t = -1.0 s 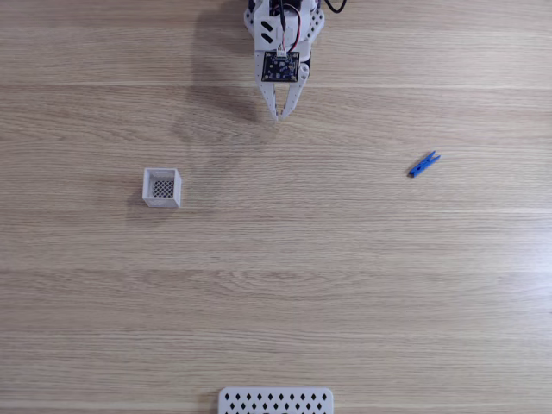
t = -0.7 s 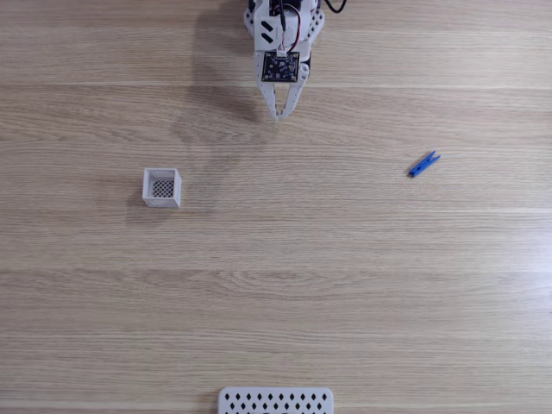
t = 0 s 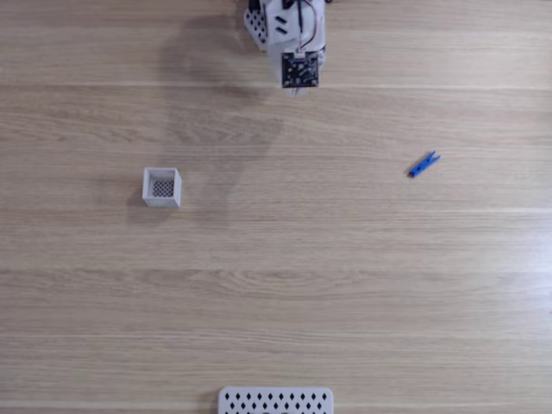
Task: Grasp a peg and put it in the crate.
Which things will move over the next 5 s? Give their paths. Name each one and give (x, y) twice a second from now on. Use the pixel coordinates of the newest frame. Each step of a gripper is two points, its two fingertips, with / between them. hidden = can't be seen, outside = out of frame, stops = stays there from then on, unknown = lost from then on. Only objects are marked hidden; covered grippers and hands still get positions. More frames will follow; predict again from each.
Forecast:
blue clothes peg: (424, 164) (424, 164) (424, 164) (424, 164) (424, 164) hidden hidden (284, 179) (165, 175) (149, 184) (157, 183)
gripper: (295, 92)/(296, 92) (392, 102)/(393, 102) (453, 145)/(453, 145) (429, 161)/(443, 173) (419, 158)/(433, 171) (421, 155)/(433, 166) (412, 148)/(417, 150) (270, 184)/(275, 184) (161, 177)/(166, 180) (146, 188)/(151, 190) (146, 185)/(152, 188)

